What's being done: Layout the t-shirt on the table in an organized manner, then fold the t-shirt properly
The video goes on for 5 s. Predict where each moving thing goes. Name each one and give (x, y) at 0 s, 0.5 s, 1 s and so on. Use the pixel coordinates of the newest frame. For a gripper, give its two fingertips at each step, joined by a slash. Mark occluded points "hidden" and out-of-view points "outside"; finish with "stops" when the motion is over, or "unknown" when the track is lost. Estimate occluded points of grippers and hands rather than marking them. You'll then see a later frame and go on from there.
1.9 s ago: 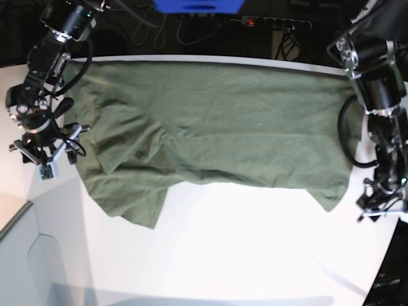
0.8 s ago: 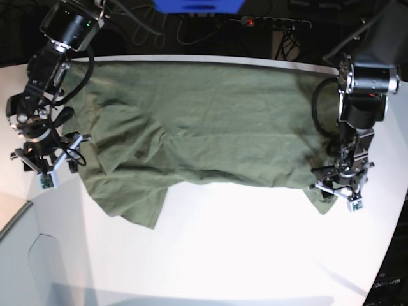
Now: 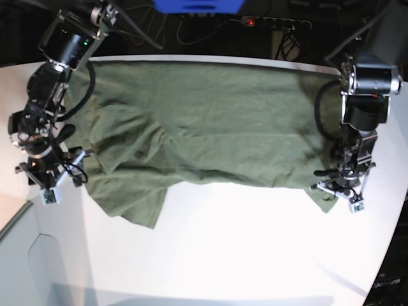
green t-shirt: (201, 130) (202, 133) (203, 134) (203, 134) (203, 134) (203, 134) (203, 134) (203, 134) (198, 134) (196, 132) (195, 122)
robot's left gripper: (339, 188)/(339, 188) (341, 202)/(341, 202) (354, 199)/(329, 209) (351, 190)/(330, 200) (342, 183)/(333, 187) (337, 182)/(336, 183) (338, 178)/(336, 179) (337, 178)/(336, 179) (333, 174)/(332, 175) (345, 178)/(344, 179) (343, 170)/(342, 171)
robot's right gripper: (78, 183)/(57, 186) (89, 191)/(68, 196) (92, 192)/(71, 198) (92, 192)/(71, 197) (89, 185)/(68, 191) (105, 198)/(83, 204) (109, 202)/(89, 204) (101, 191)/(81, 190) (77, 196)/(76, 196) (70, 184)/(68, 184) (60, 166)/(58, 166)

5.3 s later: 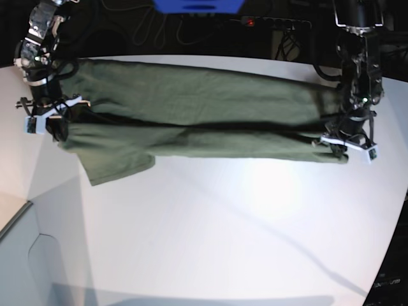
green t-shirt: (194, 115) (194, 114) (194, 113) (194, 113) (194, 113) (194, 113) (195, 113) (196, 113) (197, 118) (199, 124) (199, 126)
robot's left gripper: (338, 151)/(337, 151) (339, 133)/(336, 135) (362, 139)/(349, 146) (370, 158)/(358, 167) (353, 159)/(340, 166) (345, 154)/(331, 160) (342, 155)/(336, 157) (339, 156)/(338, 157) (339, 156)/(338, 156) (345, 177)/(344, 178) (357, 207)/(356, 207)
robot's right gripper: (63, 139)/(62, 139) (68, 124)/(64, 124) (66, 135)/(51, 135) (69, 153)/(54, 153) (66, 160)/(51, 160) (66, 165)/(51, 165) (67, 184)/(51, 184) (101, 163)/(80, 169) (113, 163)/(101, 166) (96, 194)/(95, 194) (80, 217)/(79, 217)

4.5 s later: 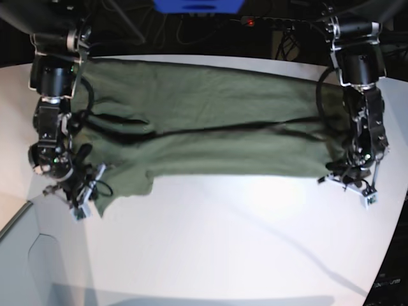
green t-shirt: (199, 124) (199, 126) (200, 128) (202, 118) (200, 112) stops
robot's left gripper: (345, 177)/(344, 178) (357, 207)/(356, 207) (357, 208)/(355, 209) (353, 179)/(351, 179) (354, 168)/(353, 168) (354, 159)/(352, 160) (352, 146)/(351, 146) (348, 128)/(346, 129) (355, 121)/(338, 126) (366, 115)/(350, 121) (354, 117)/(337, 122)
robot's right gripper: (96, 194)/(95, 194) (80, 217)/(79, 217) (79, 190)/(77, 190) (82, 136)/(81, 137) (85, 110)/(83, 111) (90, 92)/(88, 92) (100, 85)/(99, 86) (96, 87)/(95, 87) (96, 84)/(81, 86) (90, 89)/(73, 91) (91, 89)/(74, 91)

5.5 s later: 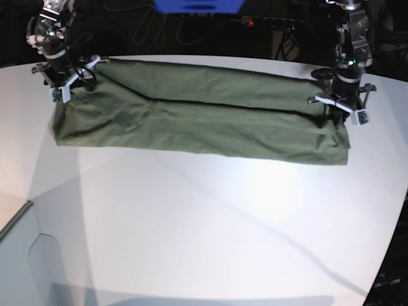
green t-shirt: (198, 111) (194, 111) (178, 110) (166, 108) (161, 108) stops
robot's left gripper: (340, 119)/(338, 119) (357, 134)/(355, 134) (257, 130)/(254, 129) (188, 94)/(186, 93) (167, 104)/(165, 103) (173, 118)/(153, 101) (225, 126)/(206, 118) (225, 109)/(206, 101) (169, 123)/(153, 112) (209, 141)/(190, 129) (295, 140)/(275, 135)
robot's right gripper: (91, 89)/(74, 90) (95, 90)/(78, 91) (95, 90)/(78, 91) (95, 90)/(78, 91) (95, 91)/(78, 92) (95, 94)/(78, 95) (94, 100)/(77, 101) (94, 103)/(77, 104) (94, 103)/(77, 104) (80, 115)/(57, 114) (82, 114)/(61, 112)

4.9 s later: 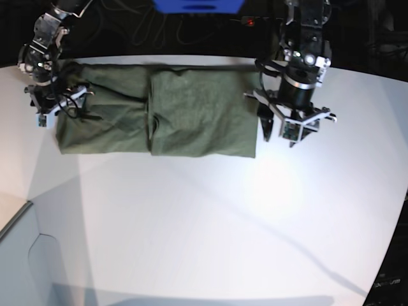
green t-shirt: (161, 110) (161, 111) (162, 112) (168, 112) (187, 113) (205, 114) (220, 114) stops
robot's left gripper: (288, 141)/(268, 136) (296, 138)/(276, 133) (291, 120)/(272, 115) (291, 118)/(272, 113) (297, 116)/(278, 113) (291, 111)/(273, 108) (290, 111)/(272, 108) (293, 104)/(275, 101) (329, 94)/(310, 93) (358, 96)/(340, 97) (380, 101)/(364, 105)
robot's right gripper: (81, 115)/(60, 113) (83, 115)/(67, 113) (81, 114)/(78, 114) (85, 127)/(82, 127) (162, 132)/(159, 134) (227, 128)/(224, 130) (264, 125)/(262, 127) (267, 121)/(256, 132) (227, 124)/(206, 140) (251, 89)/(235, 107) (268, 50)/(258, 74)

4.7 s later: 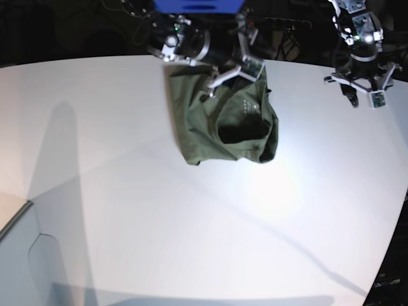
robot's left gripper: (373, 99)/(356, 102) (379, 101)/(363, 107) (379, 101)/(363, 106) (379, 101)/(363, 106) (385, 115)/(368, 121) (384, 111)/(368, 117) (349, 144)/(323, 149) (279, 146)/(252, 145) (281, 146)/(260, 146) (280, 148)/(278, 148) (299, 144)/(287, 147)
robot's right gripper: (271, 51)/(261, 73) (255, 74)/(242, 97) (268, 54)/(257, 74) (264, 62)/(253, 83) (227, 118)/(210, 137) (270, 70)/(260, 95) (266, 67)/(254, 93) (247, 83)/(230, 107) (242, 80)/(226, 105) stops

